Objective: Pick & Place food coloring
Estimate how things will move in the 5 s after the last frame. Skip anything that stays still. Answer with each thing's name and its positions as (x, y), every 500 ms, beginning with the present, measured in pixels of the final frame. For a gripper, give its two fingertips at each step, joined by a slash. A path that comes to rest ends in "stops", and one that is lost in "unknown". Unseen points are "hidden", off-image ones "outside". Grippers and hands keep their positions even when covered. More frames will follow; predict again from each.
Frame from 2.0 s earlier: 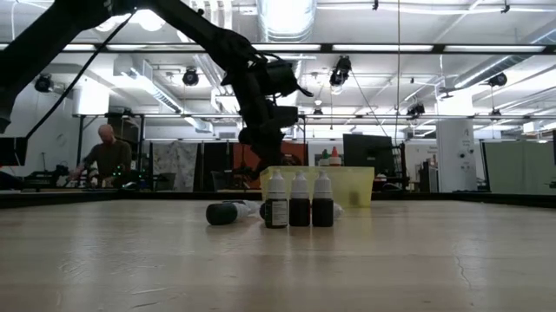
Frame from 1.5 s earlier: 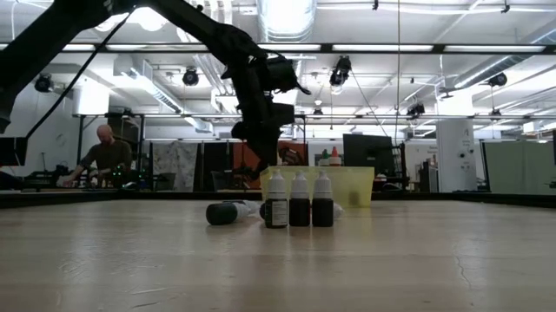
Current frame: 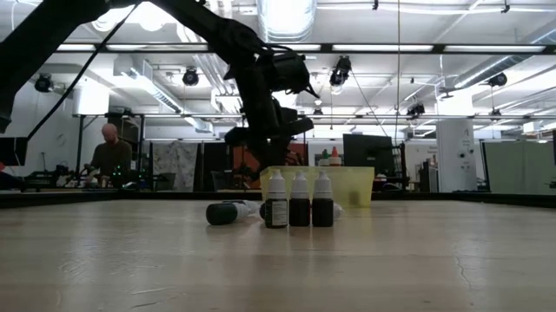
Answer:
robot's left gripper: (276, 176)/(279, 175) (281, 178)/(284, 178) (279, 180)/(282, 180) (277, 180)/(281, 180) (279, 179)/(282, 179) (278, 179)/(283, 179) (278, 180)/(284, 179) (290, 139)/(297, 137) (276, 104)/(281, 101) (257, 89)/(261, 83) (239, 104)/(243, 96)

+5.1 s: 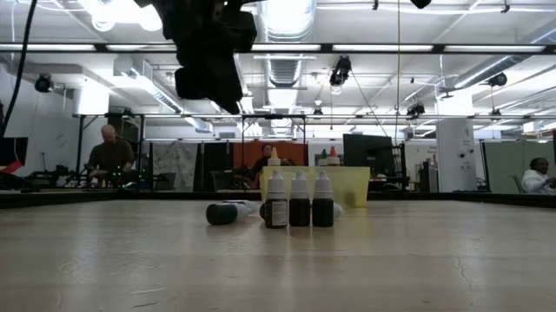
small dark food coloring bottle: (242, 208) (242, 208) (242, 208) (242, 208) (242, 208) (242, 208) (241, 208) (238, 207) (236, 207) (257, 153) (277, 88)
robot's left gripper: (235, 108)/(239, 101) (232, 115)/(239, 98) (222, 153)/(229, 140) (217, 175)/(229, 166) (204, 189)/(219, 182) (208, 187)/(223, 182) (220, 213)/(237, 215) (224, 213)/(240, 215) (230, 216)/(236, 216) (258, 165)/(263, 164) (280, 90)/(284, 87)

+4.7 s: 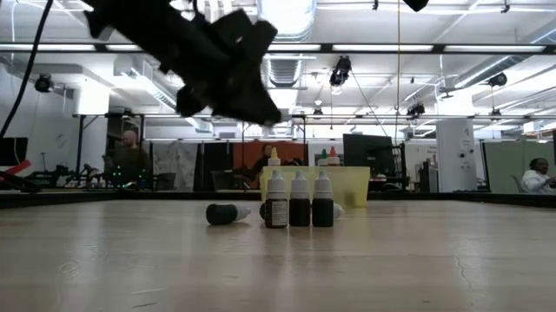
small dark food coloring bottle: (272, 118) (281, 68) hidden hidden hidden hidden hidden hidden hidden hidden (333, 36)
robot's left gripper: (274, 123)/(279, 120) (285, 71)/(288, 67) outside outside outside outside outside outside outside outside (294, 37)/(300, 13)
robot's right gripper: outside outside outside outside outside outside outside outside outside outside (341, 1)/(341, 6)

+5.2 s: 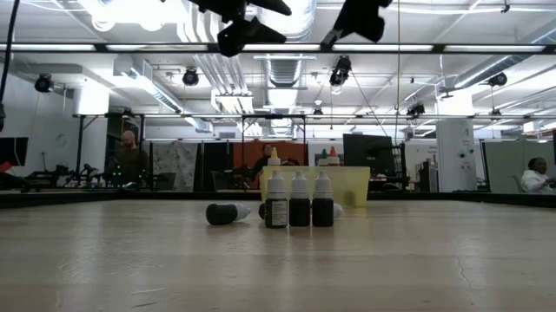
small dark food coloring bottle: (333, 36) (327, 110) (327, 140) (322, 153) hidden hidden hidden hidden hidden hidden hidden
robot's left gripper: (285, 37)/(292, 16) (276, 47)/(284, 28) (265, 53)/(274, 36) stops
robot's right gripper: (337, 32)/(337, 36) (328, 105)/(329, 107) (328, 136)/(329, 138) (323, 154)/(323, 154) (328, 174)/(328, 174) (331, 182)/(331, 182) (326, 183)/(325, 183) (330, 184)/(329, 184) (335, 189)/(334, 189) (334, 189)/(333, 190) (328, 141)/(328, 144)

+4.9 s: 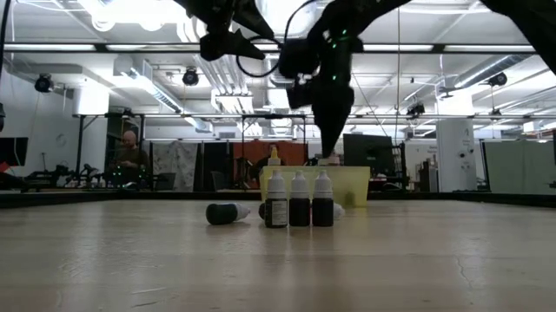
small dark green food coloring bottle: (228, 213) (228, 213) (228, 213) (228, 213) (228, 213) (228, 213) (228, 213) (228, 213) (228, 213) (224, 213) (226, 198)
robot's left gripper: (264, 56)/(273, 40) (262, 59)/(271, 44) (264, 54)/(270, 35) (243, 45)/(241, 20) (221, 87)/(228, 64) (208, 119)/(225, 98) (209, 167)/(231, 155) (201, 199)/(225, 198) (201, 210)/(223, 212) (201, 219)/(220, 222) (210, 214)/(218, 215)
robot's right gripper: (326, 155)/(326, 157) (342, 84)/(342, 91) (363, 43)/(362, 55) (394, 49)/(392, 63) (393, 55)/(391, 67) (392, 57)/(390, 68) (389, 62)/(387, 70) (391, 63)/(388, 71) stops

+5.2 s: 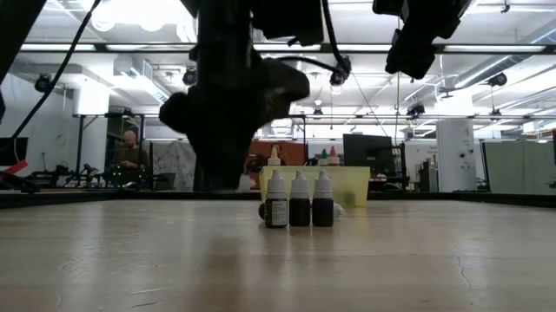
small dark green food coloring bottle: (230, 184) (264, 54) hidden hidden hidden hidden hidden hidden hidden (337, 1) (332, 64)
robot's left gripper: (217, 188)/(225, 187) (266, 77)/(272, 70) outside outside outside outside outside outside outside (296, 13)/outside (268, 39)/(272, 17)
robot's right gripper: (392, 64)/(390, 71) (369, 11)/(366, 20) outside outside outside outside outside outside outside outside (327, 75)/(327, 79)

